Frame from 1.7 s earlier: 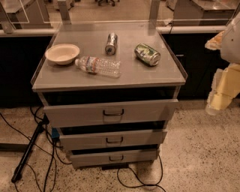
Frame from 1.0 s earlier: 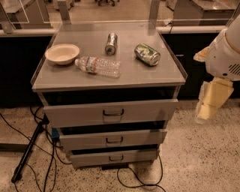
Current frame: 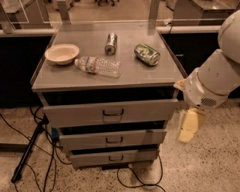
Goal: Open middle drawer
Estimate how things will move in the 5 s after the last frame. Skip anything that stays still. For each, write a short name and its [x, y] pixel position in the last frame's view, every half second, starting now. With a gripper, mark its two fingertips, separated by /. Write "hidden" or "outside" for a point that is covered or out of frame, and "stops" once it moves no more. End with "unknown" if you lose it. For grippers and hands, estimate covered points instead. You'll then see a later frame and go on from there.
robot gripper with yellow fingers: [174, 85]/[181, 144] [171, 91]/[176, 147] [164, 100]/[170, 154] [157, 111]/[163, 163] [149, 121]/[155, 171] [148, 124]/[154, 174] [147, 127]/[151, 173] [145, 128]/[147, 171] [141, 128]/[143, 168] [139, 128]/[141, 168] [137, 131]/[138, 169]

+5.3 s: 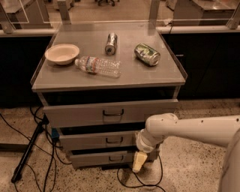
gray drawer with black handle: [113, 138] [113, 138] [113, 138] [113, 138] [113, 138] [113, 139] [113, 139] [114, 142] [114, 146] [114, 149] [114, 149]
robot gripper with yellow fingers: [135, 133]/[135, 171] [134, 134]/[133, 171] [133, 133]/[131, 169] [132, 131]/[130, 166] [131, 129]/[129, 162] [131, 129]/[129, 164] [132, 130]/[129, 166] [134, 135]/[132, 171] [137, 143]/[137, 182] [139, 148]/[140, 189] [139, 146]/[139, 187]

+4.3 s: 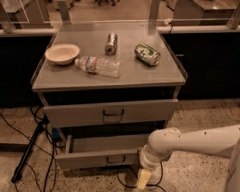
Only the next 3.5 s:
gray drawer with black handle: [114, 149] [114, 149] [114, 149] [114, 149] [114, 150] [114, 151] [114, 155] [114, 158]
robot gripper with yellow fingers: [139, 149]/[140, 190] [139, 147]/[139, 187] [139, 144]/[138, 185] [139, 144]/[137, 184] [137, 146]/[137, 186] [139, 149]/[140, 188] [146, 156]/[148, 190] [153, 162]/[157, 190]

